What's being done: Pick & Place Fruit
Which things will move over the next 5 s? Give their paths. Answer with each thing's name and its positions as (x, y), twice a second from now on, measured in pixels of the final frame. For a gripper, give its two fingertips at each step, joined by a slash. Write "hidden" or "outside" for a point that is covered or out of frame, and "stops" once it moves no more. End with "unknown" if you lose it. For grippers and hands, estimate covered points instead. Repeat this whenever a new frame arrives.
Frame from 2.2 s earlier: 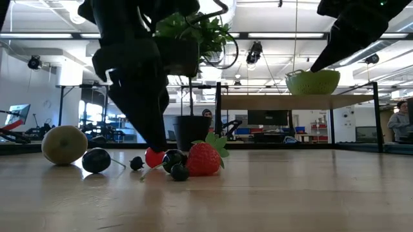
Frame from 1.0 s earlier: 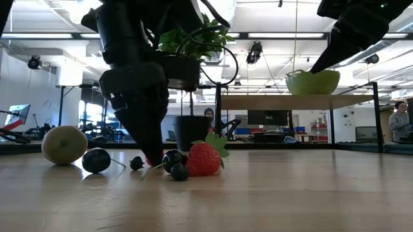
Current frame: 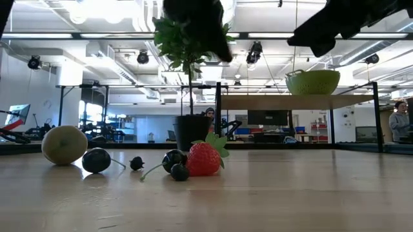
red cherry: (223, 53) (261, 14) (271, 4) (272, 4) (271, 14) (270, 36) (282, 48) (299, 63) (300, 71) (299, 73) hidden
robot's left gripper: (221, 57)/(220, 59) (258, 15)/(256, 22) (268, 3)/(266, 11) (269, 2)/(266, 11) (269, 1)/(267, 11) (250, 11)/(252, 28) (240, 49)/(247, 60) (248, 59)/(261, 63) (246, 61)/(261, 63) (246, 61)/(261, 63) (242, 63)/(252, 70)
robot's right gripper: (294, 36)/(289, 44) (293, 28)/(286, 41) (284, 11)/(278, 26) (281, 22)/(280, 23) (281, 23)/(281, 23) (279, 48)/(279, 48) (296, 41)/(296, 41) (311, 57)/(311, 57) (308, 73)/(308, 73) (308, 75)/(310, 74) (300, 57)/(303, 58)

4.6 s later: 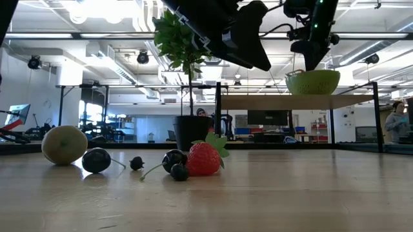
dark cherry: (96, 160) (96, 160) (96, 160) (96, 160) (96, 160) (96, 160) (96, 160) (94, 161) (91, 161) (79, 162) (73, 161)
robot's left gripper: (246, 61)/(261, 63) (239, 67)/(246, 73) (207, 93)/(201, 95) (133, 103)/(116, 100) (104, 117)/(106, 114) (96, 139)/(102, 140) (99, 153)/(106, 156) (102, 154)/(106, 155) (103, 153)/(104, 154) (102, 150)/(101, 150) (100, 152)/(99, 152)
robot's right gripper: (308, 73)/(311, 72) (298, 51)/(300, 52) (301, 53)/(301, 54) (303, 77)/(303, 78) (301, 75)/(301, 77) (300, 74)/(299, 75) (300, 74)/(300, 75) (300, 74)/(300, 75) (299, 74)/(299, 75) (290, 49)/(282, 58) (270, 77)/(263, 84)

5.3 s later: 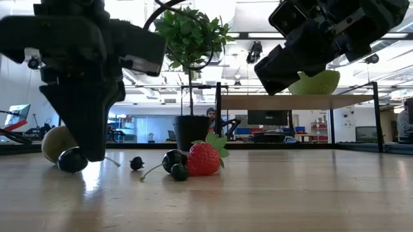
dark cherry: (73, 160) (143, 89) (220, 41) (257, 27) (258, 33) (259, 33) (260, 34) (262, 38) (271, 50) (283, 61) (285, 57)
robot's left gripper: (100, 150)/(100, 150) (153, 83)/(153, 83) (229, 24)/(229, 24) (259, 15)/(259, 15) (259, 21)/(259, 21) (260, 19)/(260, 19) (260, 21)/(260, 21) (261, 19)/(262, 19) (258, 22)/(266, 14) stops
robot's right gripper: (265, 70)/(259, 75) (277, 63)/(273, 65) (284, 47)/(284, 48) (282, 26)/(281, 27) (276, 20)/(269, 28) (274, 8)/(265, 20) (269, 12)/(266, 16) (267, 19)/(267, 19) (274, 52)/(274, 52) (280, 46)/(280, 46) (286, 52)/(286, 52)

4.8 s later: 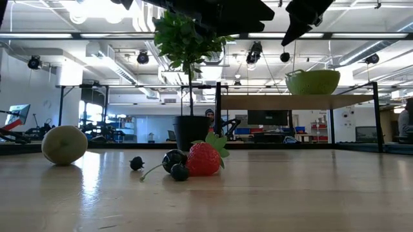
robot's left gripper: (257, 24)/(266, 14) (257, 25)/(266, 15) (257, 25)/(266, 15) (257, 25)/(266, 15) (254, 34)/(261, 27) (246, 45)/(252, 40) (187, 58)/(179, 45) (151, 93)/(138, 87) (137, 135)/(127, 136) (139, 148)/(130, 149) (144, 157)/(136, 159)
robot's right gripper: (283, 45)/(283, 45) (298, 65)/(298, 65) (297, 74)/(297, 74) (296, 70)/(298, 69) (293, 41)/(294, 45) (325, 31)/(324, 33) (322, 56)/(322, 56) (316, 60)/(316, 60) stops

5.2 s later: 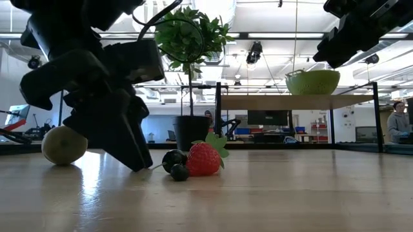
small dark blueberry: hidden hidden hidden hidden (219, 92) (274, 95) (277, 130) (270, 142) (261, 149) (251, 155) (251, 157)
robot's left gripper: (146, 166)/(138, 170) (141, 167)/(133, 170) (137, 168)/(132, 170) (141, 163)/(138, 164) (226, 84)/(227, 84) (271, 88)/(273, 86) (278, 124)/(280, 123) (261, 143)/(263, 143) (259, 143)/(263, 144) (219, 109)/(221, 106) (190, 63)/(195, 58)
robot's right gripper: (315, 60)/(315, 60) (315, 60)/(315, 60) (314, 59)/(314, 59) (314, 60)/(314, 60) (312, 58)/(312, 58) (307, 61)/(307, 61) (307, 63)/(307, 63) (308, 64)/(308, 64) (308, 64)/(308, 64) (301, 47)/(301, 47) (268, 71)/(267, 71)

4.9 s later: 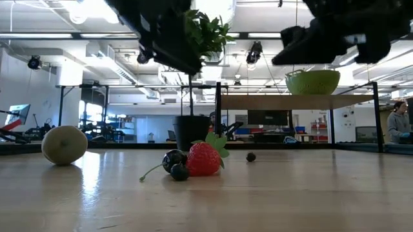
orange-red cherry: hidden hidden hidden hidden hidden (204, 125) (230, 64) (270, 59) (290, 66) (297, 71) (297, 72)
robot's left gripper: (194, 70)/(198, 66) (178, 39)/(181, 31) (171, 51)/(173, 44) stops
robot's right gripper: (273, 62)/(273, 62) (247, 100)/(239, 96) (235, 143)/(219, 136) (221, 168)/(208, 161) (218, 166)/(217, 166) (217, 137)/(217, 137) (237, 75)/(237, 75) (276, 60)/(276, 60) (298, 71)/(298, 71) (304, 75)/(304, 75) (303, 76)/(304, 75)

